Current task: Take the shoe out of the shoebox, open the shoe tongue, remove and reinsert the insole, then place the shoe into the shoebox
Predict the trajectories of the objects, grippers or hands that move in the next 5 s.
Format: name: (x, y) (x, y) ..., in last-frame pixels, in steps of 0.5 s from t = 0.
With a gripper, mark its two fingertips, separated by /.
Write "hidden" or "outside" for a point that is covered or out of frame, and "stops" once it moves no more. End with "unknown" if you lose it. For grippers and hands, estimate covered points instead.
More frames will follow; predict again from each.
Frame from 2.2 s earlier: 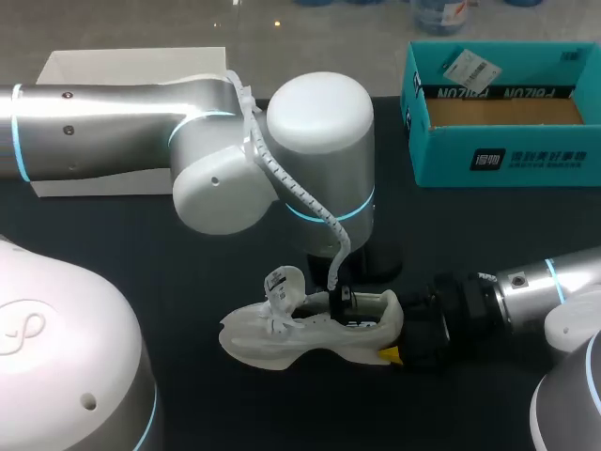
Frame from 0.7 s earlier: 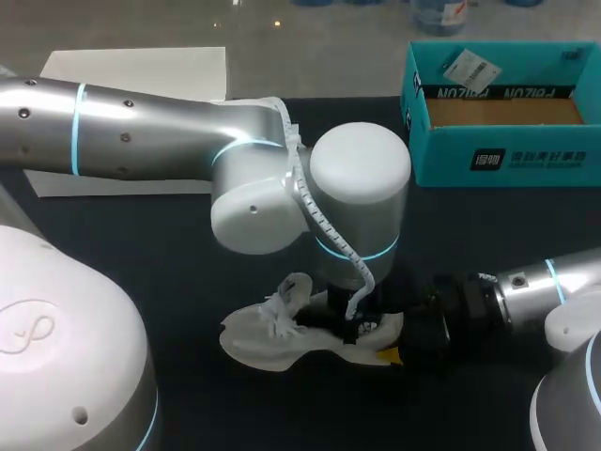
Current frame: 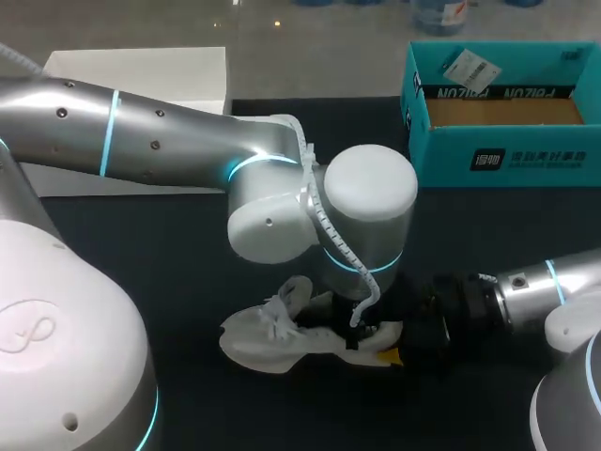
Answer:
robot's left gripper: (349, 326)/(349, 343) (344, 335)/(344, 336) (343, 328)/(343, 329) (335, 308)/(335, 309) (328, 314)/(328, 315) (335, 332)/(335, 333) (345, 332)/(345, 338) (344, 325)/(345, 340) (345, 330)/(345, 340) (341, 334)/(341, 334) (343, 326)/(343, 327)

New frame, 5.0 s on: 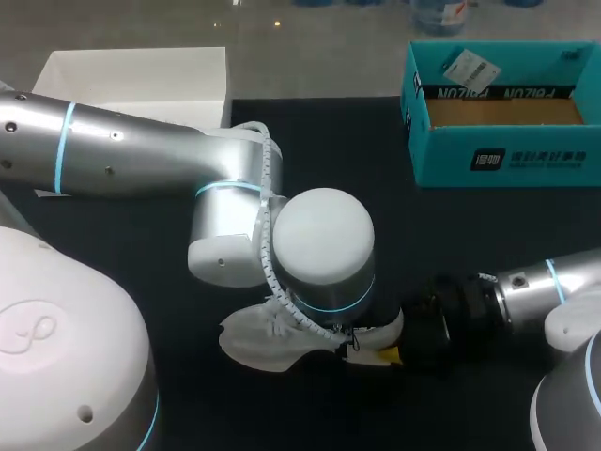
robot's left gripper: (343, 325)/(343, 326) (333, 316)/(334, 317) (330, 326)/(330, 327) (339, 323)/(339, 336) (341, 321)/(340, 341) (343, 331)/(343, 346) (344, 337)/(344, 339) (344, 329)/(344, 330) (343, 319)/(343, 320) (339, 308)/(339, 310) (335, 307)/(335, 309)

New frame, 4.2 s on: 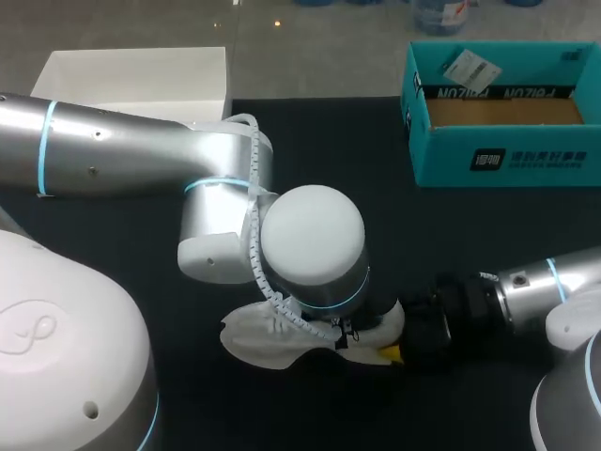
robot's left gripper: (342, 313)/(342, 315) (338, 308)/(338, 309) (338, 306)/(338, 308) (341, 303)/(343, 314) (341, 304)/(344, 322) (342, 311)/(345, 328) (339, 313)/(342, 328) (353, 312)/(355, 325) (360, 311)/(362, 322) (352, 309)/(354, 321) (359, 305)/(360, 309)

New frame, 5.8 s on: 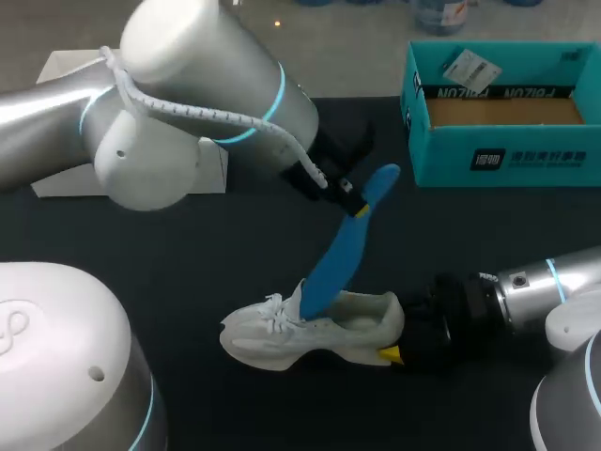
blue and black insole: (342, 251) (312, 179) (296, 176) (297, 173) (295, 134) (311, 79) (310, 45) (286, 56) (283, 66) stops
robot's left gripper: (359, 206)/(361, 208) (320, 141)/(322, 143) (304, 139)/(305, 140) (305, 134)/(307, 135) (297, 85)/(298, 85) (313, 20)/(313, 19) outside (285, 7)/(285, 6) (277, 17)/(277, 16) stops
robot's right gripper: (379, 354)/(376, 318) (379, 354)/(376, 318) (379, 354)/(376, 318) (379, 354)/(376, 318) (379, 354)/(376, 318) (379, 354)/(376, 318) (379, 354)/(376, 318) (379, 354)/(376, 318) (379, 354)/(376, 318) (382, 351)/(378, 307) (405, 344)/(400, 298)

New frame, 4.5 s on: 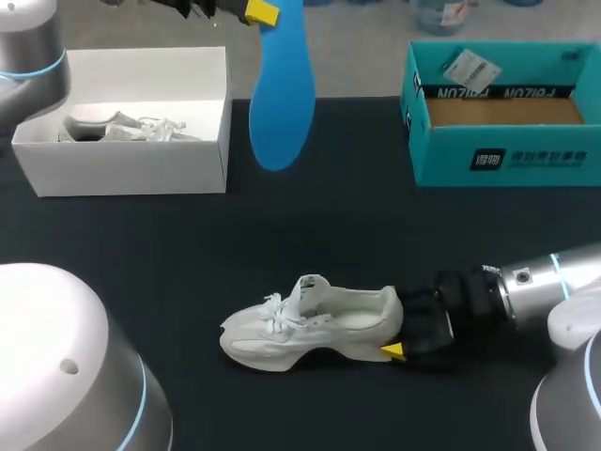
blue and black insole: (283, 70) (283, 70) (283, 70) (283, 70) (283, 70) (283, 70) (286, 52) stops
robot's left gripper: (276, 20)/(276, 19) (276, 20)/(276, 19) (276, 20)/(276, 19) (276, 20)/(276, 19) (276, 20)/(276, 19) (276, 21)/(276, 20) (281, 5)/(280, 4) stops
robot's right gripper: (382, 351)/(378, 307) (405, 344)/(400, 298) (412, 310)/(405, 266) (414, 313)/(406, 262) (423, 315)/(414, 264) (418, 313)/(411, 264) (420, 313)/(412, 263) (421, 311)/(412, 262) (392, 295)/(381, 248) (360, 304)/(355, 257) (360, 316)/(357, 271)

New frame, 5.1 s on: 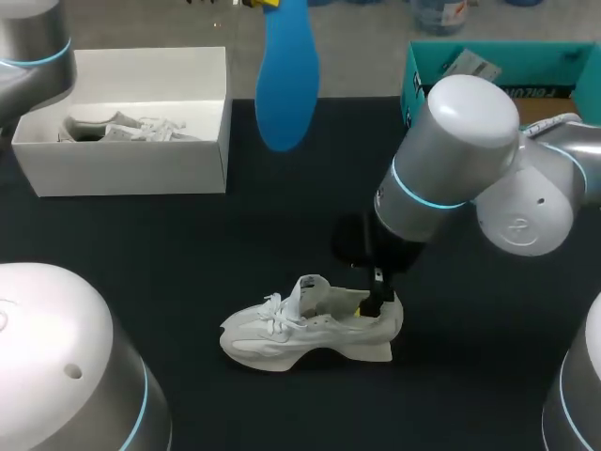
white sneaker: (312, 327) (312, 327) (312, 325) (314, 314) (324, 301) (340, 293) (338, 287) (338, 281) (346, 286) (356, 287) (370, 277)
robot's right gripper: (361, 315)/(358, 270) (361, 316)/(359, 280) (357, 307)/(356, 301) (354, 296)/(354, 294) (368, 270)/(368, 268) (382, 260)/(382, 258) (382, 260)/(382, 258) (388, 279)/(389, 277) (397, 294)/(398, 292) (400, 293)/(401, 292) (407, 295)/(410, 295)

